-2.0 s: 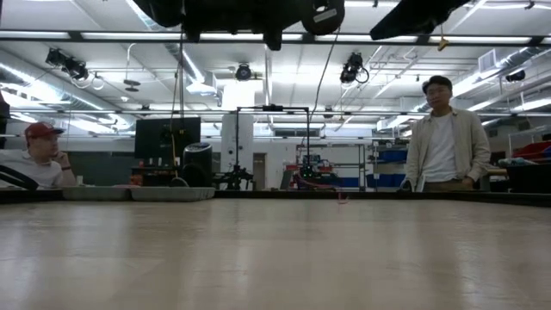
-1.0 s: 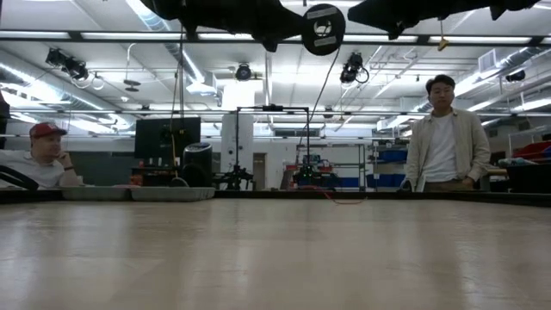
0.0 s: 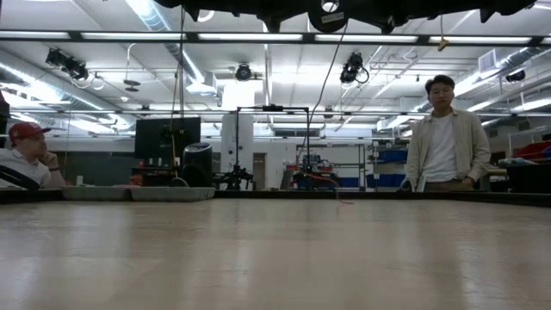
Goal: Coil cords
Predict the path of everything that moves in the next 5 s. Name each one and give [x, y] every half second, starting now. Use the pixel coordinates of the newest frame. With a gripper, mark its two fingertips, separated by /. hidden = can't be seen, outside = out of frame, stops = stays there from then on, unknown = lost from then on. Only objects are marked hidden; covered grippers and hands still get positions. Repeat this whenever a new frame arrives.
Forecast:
red and black cord: [310, 123] [322, 116] [338, 106] [355, 101] [349, 96] [345, 94] [337, 94] [339, 96] [342, 99] [340, 99] [334, 98]
robot's left gripper: [322, 1]/[322, 1] [319, 8]/[322, 1] [327, 31]/[328, 22] [334, 30]/[339, 20] [350, 16]/[356, 5] outside outside outside [359, 5]/outside [357, 17]/[361, 9] [346, 26]/[350, 19]
robot's right gripper: [339, 10]/[339, 10] [341, 6]/[341, 6] outside outside outside outside stops

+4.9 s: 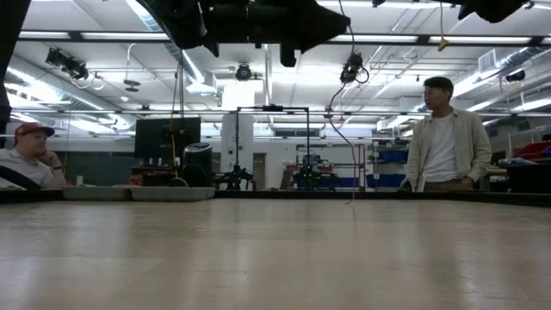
black wire spool: hidden hidden hidden hidden [335, 10] [345, 21] [345, 33] [342, 43] [339, 49] [337, 46] [334, 44]
red and black cord: [333, 97] [336, 99] [336, 101] [331, 98] [304, 112] [296, 119] [296, 123] [297, 127] [298, 128] [299, 124] [299, 119]
robot's left gripper: [346, 30]/[350, 23] [348, 26]/[352, 19] [351, 20]/[352, 19] [348, 36]/[348, 36] [328, 38]/[328, 38] [326, 45]/[327, 45] [327, 44]/[327, 44] [331, 31]/[331, 31] [330, 34]/[331, 31] [331, 29]/[333, 23] [333, 23]/[335, 18]
robot's right gripper: outside outside outside outside outside [353, 24]/[353, 24] [359, 39]/[359, 39] [354, 50]/[354, 50] [347, 48]/[347, 48] [346, 43]/[346, 43] [344, 43]/[344, 43]

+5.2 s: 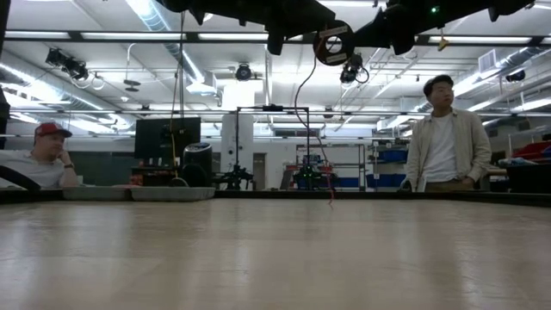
black wire spool: [333, 43] [326, 40] [319, 35] [318, 25] [318, 20] [319, 11] [320, 4] [319, 2] hidden hidden hidden
red and black cord: [300, 117] [342, 106] [351, 90] [269, 64] [334, 64] [347, 73] [341, 74] [321, 61] [312, 54] [301, 59] [312, 56]
robot's left gripper: [333, 22]/[335, 16] [336, 9]/[338, 2] [336, 14]/[338, 8] [336, 22]/[339, 17] [341, 21]/[345, 15] [345, 25]/[348, 19] [343, 26]/[347, 21] [345, 12]/[349, 7] [330, 3]/outside [321, 29]/[322, 27] [310, 29]/[311, 28]
robot's right gripper: [343, 42]/[343, 42] [341, 37]/[341, 37] [330, 35]/[330, 35] [329, 25]/[329, 25] [331, 24]/[331, 24] [334, 12]/[334, 12] outside outside outside outside outside

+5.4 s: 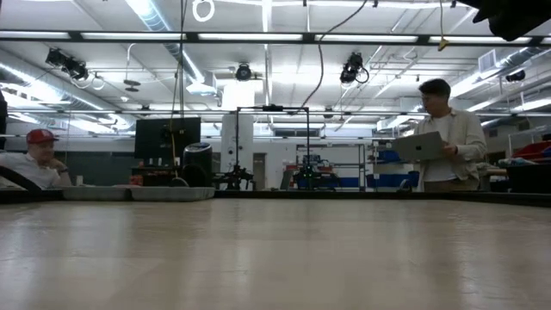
black wire spool: hidden hidden hidden hidden hidden hidden [325, 1] [315, 9] [310, 17] stops
red and black cord: [321, 53] [333, 61] [346, 69] [355, 76] [354, 77] [353, 77] [346, 84] [359, 93] stops
robot's left gripper: outside outside outside outside outside outside outside [306, 2]/[306, 2] [301, 12]/[301, 12] stops
robot's right gripper: outside outside outside outside outside outside outside [355, 23]/[359, 26] [358, 21]/[362, 26] [348, 48]/[352, 51] [359, 42]/[364, 44]

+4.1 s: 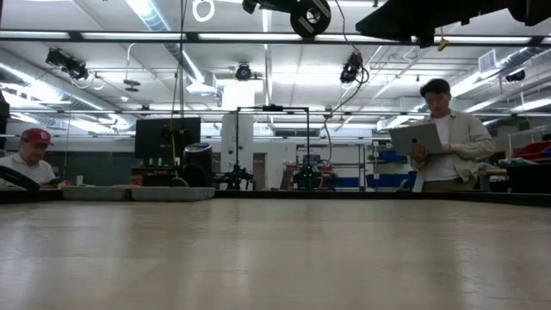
black wire spool: [311, 16] [310, 17] [310, 18] [311, 17] [312, 15] [318, 9] [327, 6] [337, 31] [336, 66] [330, 67] [329, 49]
red and black cord: [356, 93] [358, 93] [359, 93] [357, 93] [359, 92] [364, 94] [362, 98] [341, 103] [332, 106] [339, 104] [361, 98]
robot's left gripper: [301, 12]/[301, 12] [302, 11]/[302, 11] [301, 13]/[301, 13] [301, 13]/[301, 13] [303, 10]/[303, 10] [304, 8]/[304, 8] outside [333, 31]/[333, 31] [333, 59]/[333, 59] [316, 65]/[316, 65] [330, 34]/[330, 34]
robot's right gripper: [357, 25]/[361, 29] [347, 49]/[352, 52] [359, 38]/[363, 40] [355, 36]/[359, 39] [351, 51]/[355, 54] [360, 59]/[360, 59] [352, 78]/[352, 78] [325, 71]/[325, 71] [331, 56]/[331, 56] [348, 65]/[348, 65] [343, 63]/[345, 63]

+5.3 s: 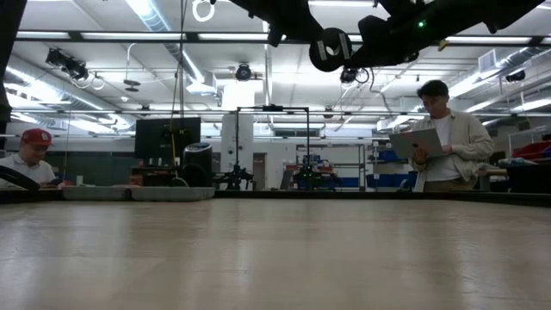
black wire spool: [331, 49] [331, 49] [336, 49] [341, 46] [343, 42] [344, 37] [346, 31] [347, 26] [348, 22] [349, 15] [349, 11]
red and black cord: [377, 91] [374, 95] [377, 93] [366, 88] [366, 86] [373, 83] [373, 80] [374, 77] [370, 77] [357, 80] [332, 79]
robot's left gripper: [328, 40]/[328, 40] [326, 42]/[326, 42] [336, 27]/[336, 27] [336, 40]/[336, 40] [337, 33]/[337, 33] [338, 22]/[338, 22] [340, 16]/[340, 16] [340, 15]/[340, 15] [340, 15]/[340, 15] [342, 9]/[342, 9] [343, 3]/[343, 3]
robot's right gripper: [345, 65]/[349, 65] [352, 81]/[356, 81] [367, 88]/[371, 88] [385, 82]/[388, 82] [386, 87]/[387, 87] [378, 92]/[382, 95] [373, 80]/[376, 85] [371, 70]/[373, 74] [369, 68]/[370, 68] [361, 90]/[361, 90] [320, 70]/[320, 70]

